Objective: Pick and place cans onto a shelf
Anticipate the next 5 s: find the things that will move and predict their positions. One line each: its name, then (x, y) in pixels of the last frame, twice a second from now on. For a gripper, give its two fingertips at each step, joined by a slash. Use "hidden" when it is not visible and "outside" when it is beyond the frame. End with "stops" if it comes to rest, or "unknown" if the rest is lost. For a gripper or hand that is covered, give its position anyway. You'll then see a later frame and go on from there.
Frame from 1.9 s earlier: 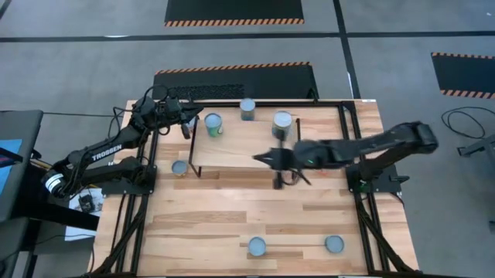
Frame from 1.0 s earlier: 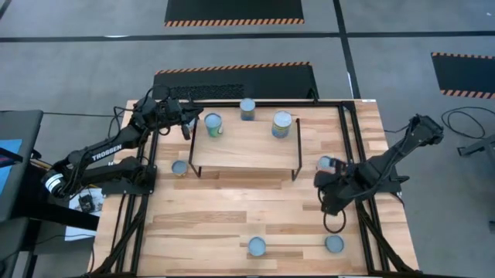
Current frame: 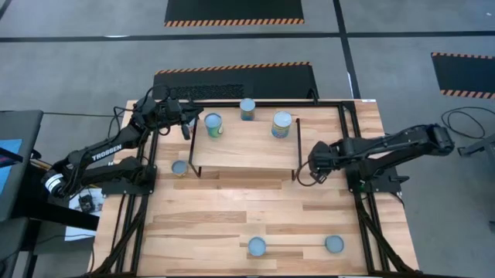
robot's right gripper: (321, 165)/(327, 159) (322, 166)/(326, 161) (322, 169)/(326, 163) (324, 167)/(324, 167) (324, 180)/(324, 180) (286, 174)/(286, 174) (260, 132)/(260, 132) (258, 133)/(257, 132) (259, 133)/(258, 133) (259, 136)/(257, 130) (261, 136)/(260, 133)

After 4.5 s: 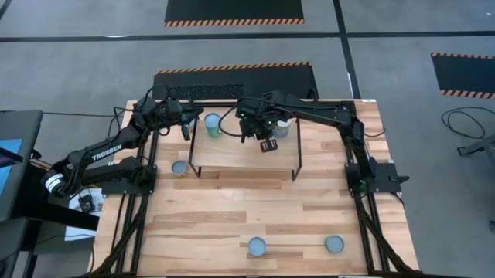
robot's left gripper: (204, 109)/(204, 109) (204, 111)/(204, 111) (197, 124)/(197, 124) (175, 138)/(175, 138) (176, 160)/(176, 160) (174, 172)/(174, 172) (177, 180)/(177, 180) (176, 179)/(178, 184) (180, 175)/(182, 180) (182, 170)/(185, 178) (180, 170)/(183, 178)
robot's right gripper: (259, 136)/(257, 130) (261, 136)/(260, 133) (274, 149)/(274, 148) (295, 148)/(295, 148) stops

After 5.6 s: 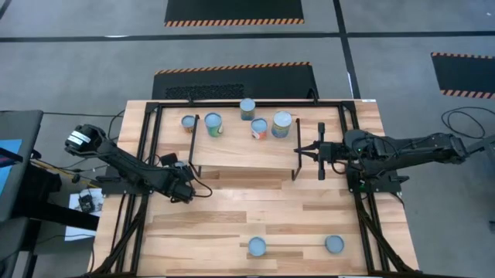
short yellow can: (180, 169) hidden (210, 188) hidden hidden (237, 126) stops
robot's left gripper: (182, 174)/(182, 174) (177, 197)/(177, 197) (210, 196)/(210, 197) (235, 156)/(235, 156) (238, 131)/(238, 131) (240, 129)/(240, 130) (239, 129)/(240, 132) (241, 127)/(241, 134) (204, 129)/(204, 131) (175, 128)/(175, 129) (183, 128)/(183, 128)
robot's right gripper: (294, 151)/(294, 151) (294, 151)/(294, 151) (294, 151)/(294, 151) (294, 151)/(294, 151) (294, 151)/(294, 151) (294, 152)/(294, 151) (294, 152)/(294, 152) (294, 153)/(294, 152) (295, 161)/(295, 161) stops

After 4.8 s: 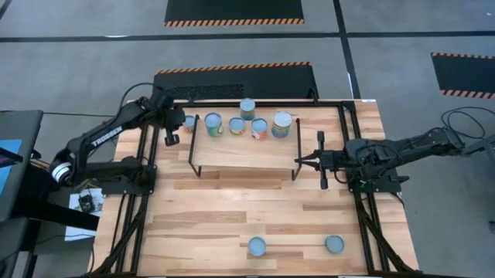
orange patterned can: (189, 124) (189, 124) hidden hidden hidden (171, 93) (214, 117) (250, 145) (254, 144) stops
robot's left gripper: (182, 125)/(182, 125) (184, 127)/(184, 131) (187, 124)/(187, 131) (187, 123)/(188, 129) (186, 116)/(186, 116) (169, 100)/(169, 100) (207, 123)/(207, 123) (245, 149)/(245, 150) (252, 149)/(252, 149) (256, 147)/(256, 147) (257, 145)/(257, 149)

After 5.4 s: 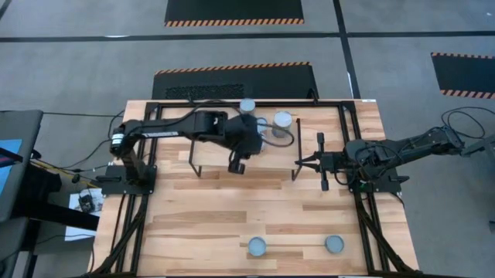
robot's left gripper: (257, 150)/(256, 153) (243, 172)/(243, 172) (221, 145)/(221, 146) (209, 116)/(209, 116) (202, 102)/(202, 102) stops
robot's right gripper: (295, 164)/(295, 163) (296, 150)/(296, 149) (305, 103)/(305, 103) (284, 73)/(284, 73) (261, 78)/(262, 78) (252, 96)/(254, 94) (250, 101)/(254, 98) stops

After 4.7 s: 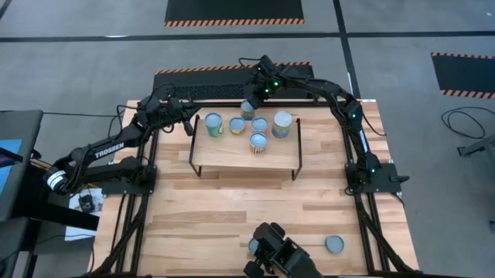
tall teal and yellow can: (248, 110) (250, 109) (260, 93) (269, 86) (274, 109) (278, 133) (285, 144) stops
robot's right gripper: (251, 101)/(251, 101) (253, 100)/(253, 100) (258, 91)/(258, 91) (278, 67)/(278, 67) (286, 73)/(286, 73) (284, 118)/(284, 118) (292, 132)/(292, 132) (292, 134)/(292, 134) (289, 136)/(289, 135) (287, 132)/(292, 127) (295, 167)/(295, 167)

